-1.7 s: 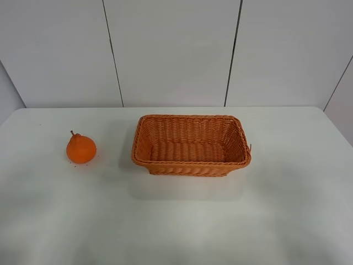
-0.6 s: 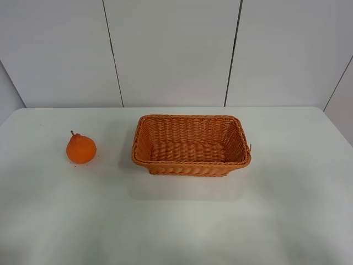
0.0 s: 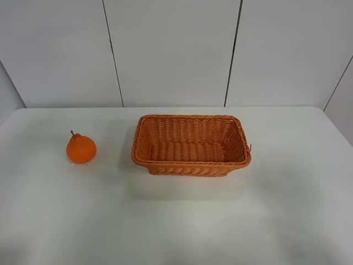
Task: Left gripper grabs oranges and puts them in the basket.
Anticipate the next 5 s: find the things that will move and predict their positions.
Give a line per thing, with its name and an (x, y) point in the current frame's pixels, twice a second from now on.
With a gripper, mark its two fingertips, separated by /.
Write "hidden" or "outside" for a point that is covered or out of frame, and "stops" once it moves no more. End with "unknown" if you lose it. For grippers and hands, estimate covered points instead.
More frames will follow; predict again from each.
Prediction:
orange with stem: (81, 149) (81, 149) (81, 149) (82, 149) (80, 146) (77, 141) (75, 129) (104, 106) (167, 112) (196, 133) (195, 142)
black robot gripper: outside (12, 120)/(55, 120) (38, 132)/(73, 134) (56, 144)/(87, 147) (62, 142)/(85, 146) (65, 138)/(79, 141) (68, 127)/(75, 129) (98, 104)/(105, 107) (162, 108)/(168, 112) (191, 129)/(197, 133) (189, 137)/(195, 141)

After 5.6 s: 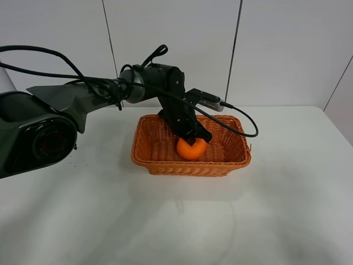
black robot gripper: (186, 141)/(191, 145) (176, 137)/(194, 148) (168, 130)/(194, 146) (161, 120)/(188, 137) (157, 116)/(184, 133) (139, 99)/(169, 115) (105, 74)/(139, 85) (51, 65)/(89, 73) (24, 59)/(61, 65) (4, 53)/(40, 59) outside

